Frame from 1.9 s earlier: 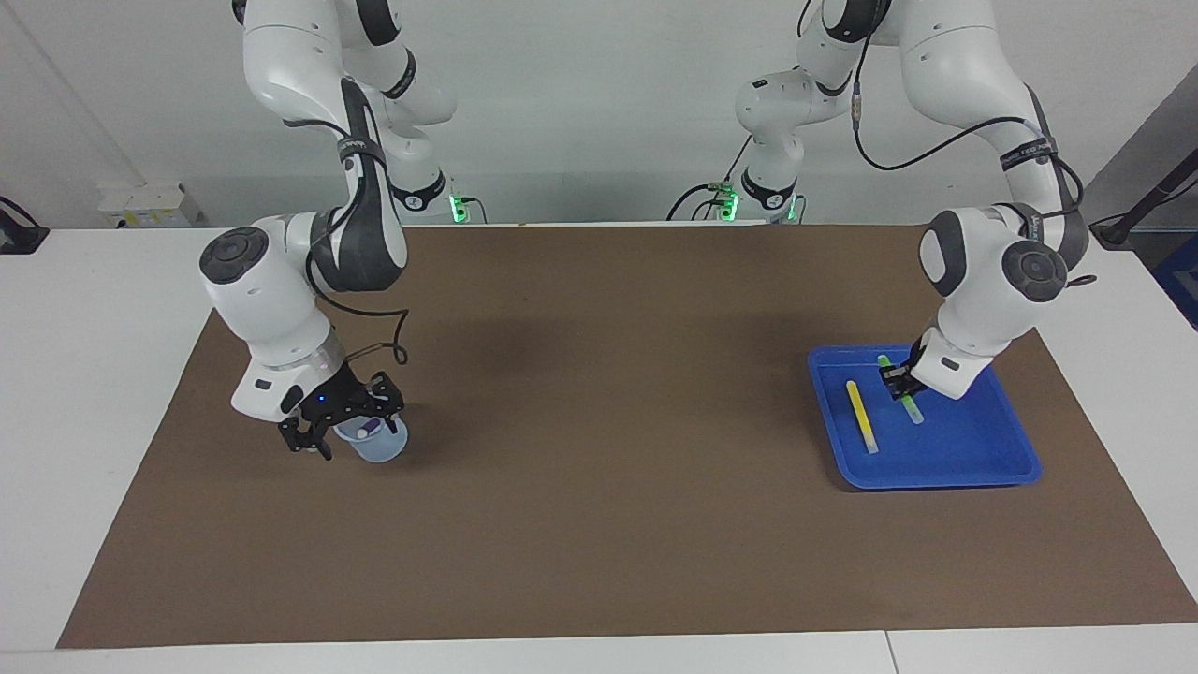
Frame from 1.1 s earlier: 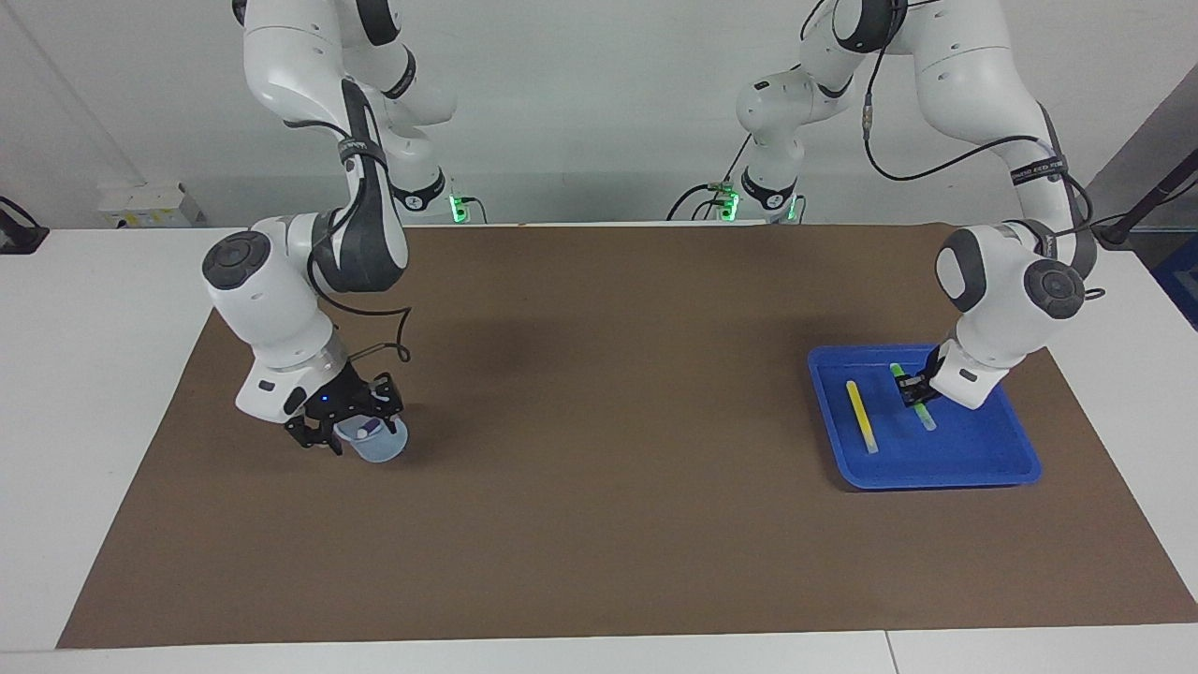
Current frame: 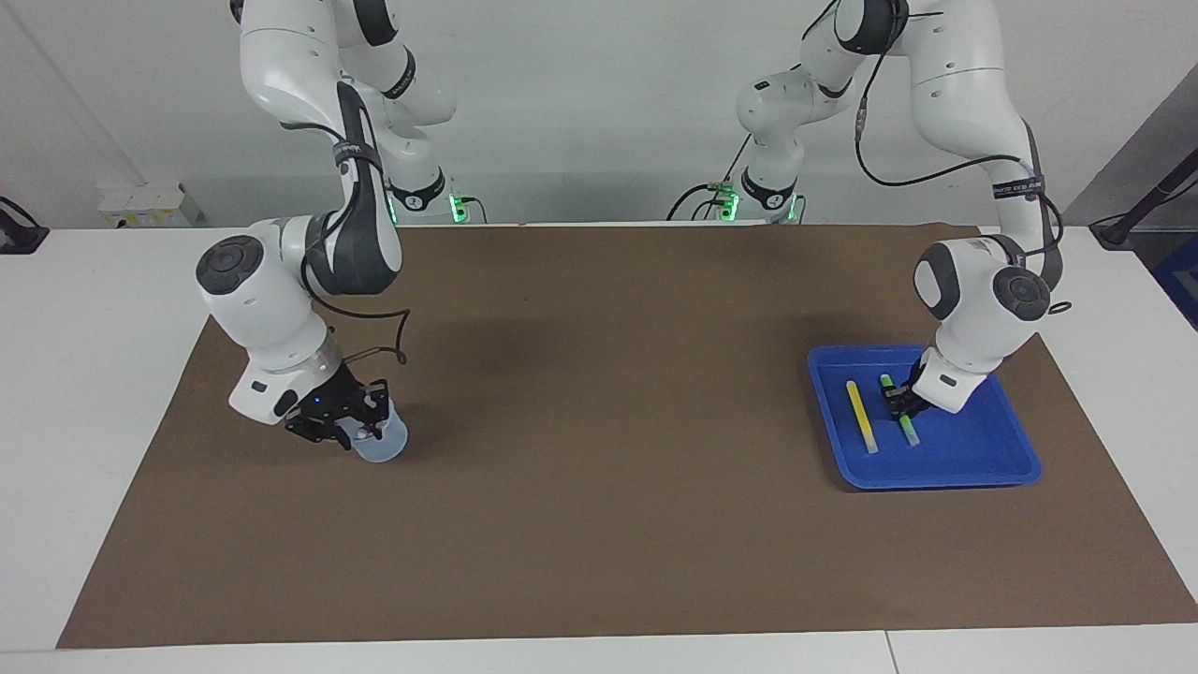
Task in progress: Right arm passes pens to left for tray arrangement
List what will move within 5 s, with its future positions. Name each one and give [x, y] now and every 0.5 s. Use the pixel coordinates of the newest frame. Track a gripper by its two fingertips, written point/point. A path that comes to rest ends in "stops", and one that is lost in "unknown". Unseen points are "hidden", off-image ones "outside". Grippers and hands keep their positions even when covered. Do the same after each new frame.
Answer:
purple pen: [369, 436] [369, 436] [368, 435] [360, 398] [364, 364] [396, 344] [469, 324] [563, 311] [652, 297] [718, 278] [739, 277]
robot's left gripper: [895, 417]/[919, 414] [903, 415]/[952, 407] [929, 379]/[985, 370] [951, 297]/[1016, 286] [910, 253]/[972, 249] [885, 265]/[942, 264] [873, 277]/[923, 276] [840, 272]/[876, 262] [824, 276]/[824, 249] [803, 284]/[776, 245] [772, 282]/[746, 242]
robot's right gripper: [354, 445]/[375, 438] [360, 441]/[371, 437] [357, 432]/[368, 428] [349, 407]/[361, 403] [349, 374]/[361, 369] [378, 352]/[391, 348] [448, 333]/[460, 333] [530, 317]/[539, 320] [609, 308]/[616, 312] [672, 281]/[677, 286] [696, 279]/[701, 284]

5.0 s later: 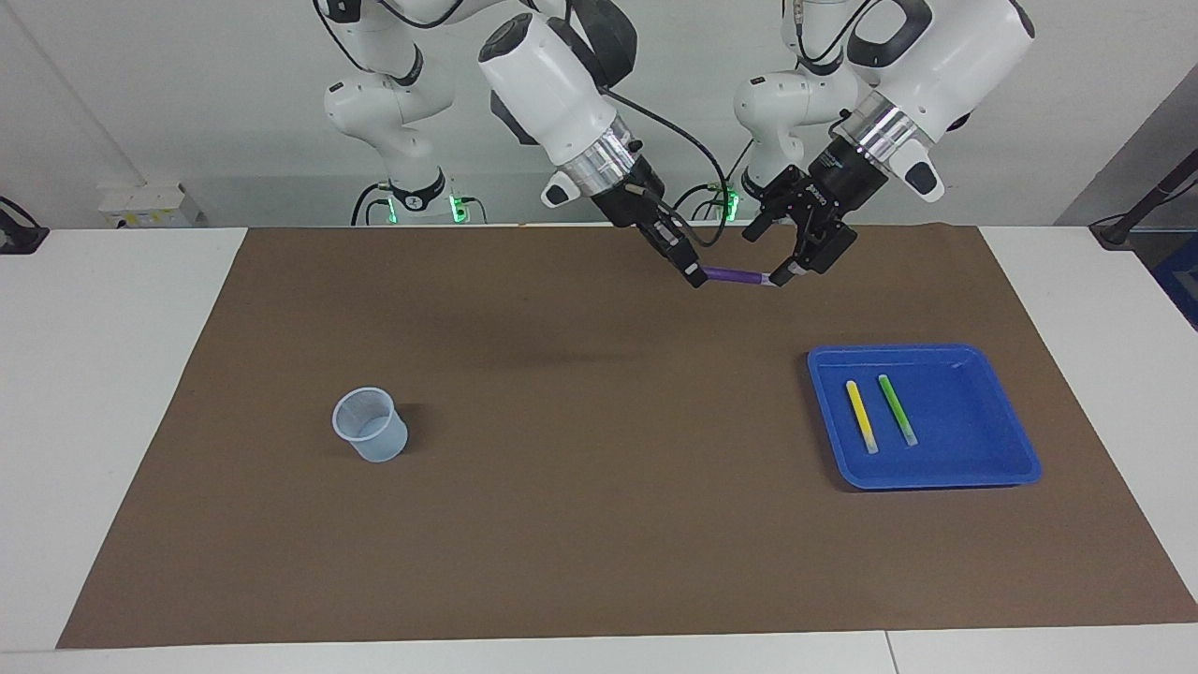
purple pen: [739, 277] [741, 279] [741, 279] [741, 279] [741, 281] [746, 280] [757, 270] [748, 258] [788, 268] [832, 295] [865, 333]
robot's left gripper: [772, 282]/[746, 242] [782, 298]/[756, 264] [769, 301]/[747, 274] [753, 294]/[747, 285] [752, 293]/[747, 287] [758, 292]/[755, 286] [770, 282]/[770, 277] [746, 268]/[749, 265] [801, 274]/[808, 271] [833, 319]/[842, 317] [879, 363]/[889, 363]
robot's right gripper: [696, 279]/[701, 284] [695, 280]/[700, 285] [695, 280]/[700, 285] [694, 282]/[699, 286] [694, 282]/[699, 286] [671, 275]/[694, 296] [564, 313]/[610, 325] [454, 328]/[512, 331] [359, 301]/[427, 298] [291, 266]/[365, 261] [257, 257]/[331, 250]

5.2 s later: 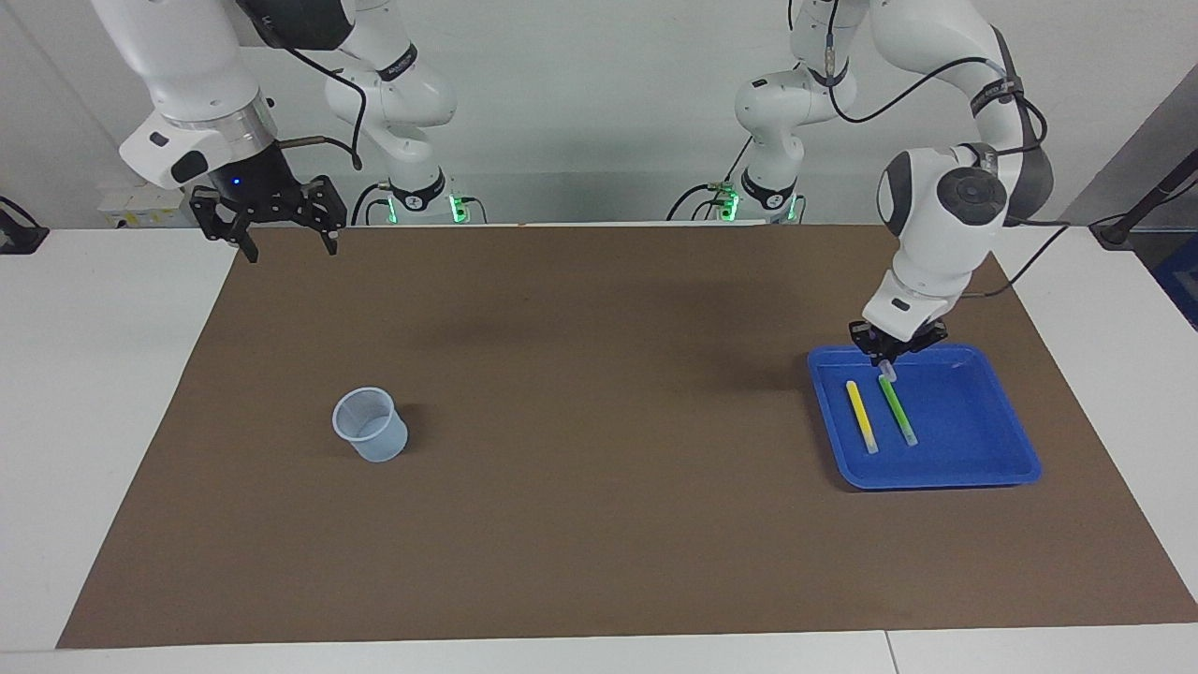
purple pen: [880, 350] [937, 401] [952, 414] [958, 420] stops
robot's left gripper: [903, 382]/[913, 382] [941, 415]/[950, 415] [955, 426]/[965, 426] [965, 433]/[974, 433] [963, 441]/[976, 442] [937, 434]/[987, 434] [963, 418]/[1021, 420] [956, 358]/[1021, 360] [946, 248]/[1013, 250] [951, 260]/[1015, 259] [944, 252]/[1008, 250]
robot's right gripper: [265, 264]/[338, 256] [285, 271]/[357, 261] [282, 264]/[354, 257] [284, 264]/[355, 257] [283, 268]/[354, 262] [295, 276]/[365, 269] [278, 276]/[347, 272] [254, 275]/[323, 274] stops

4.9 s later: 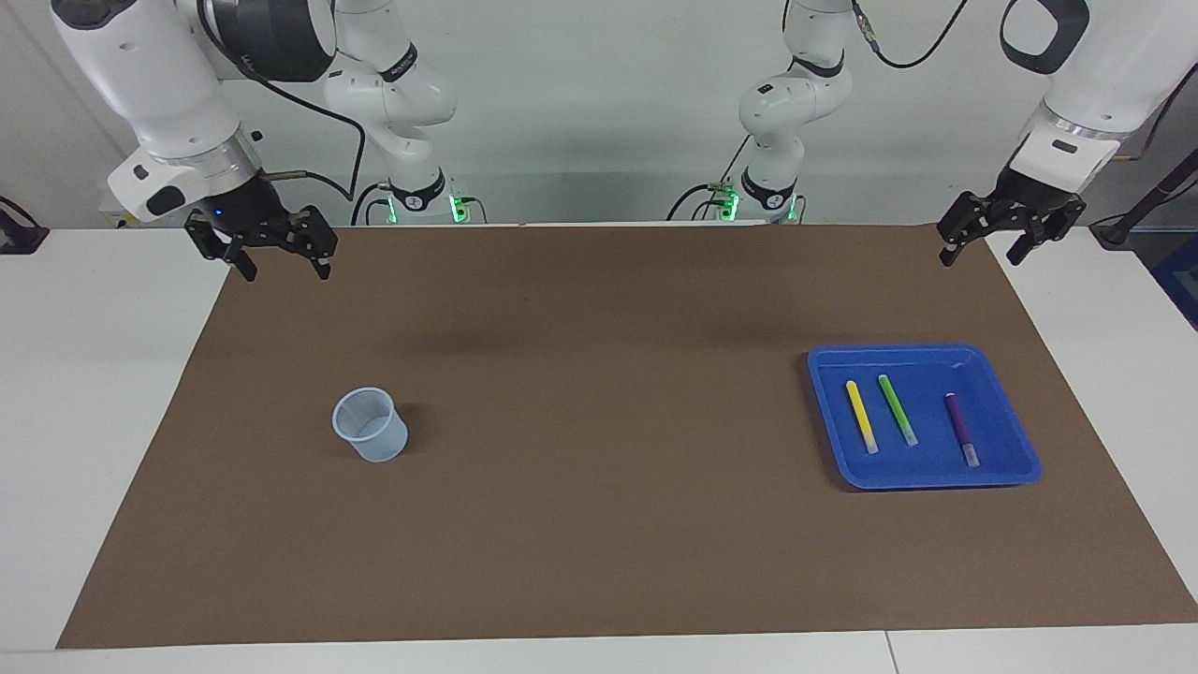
robot's left gripper: [948, 255]/[1011, 253] [947, 248]/[1010, 248] [952, 254]/[1012, 252] [935, 252]/[998, 251] [918, 243]/[980, 243] [909, 231]/[973, 232] stops

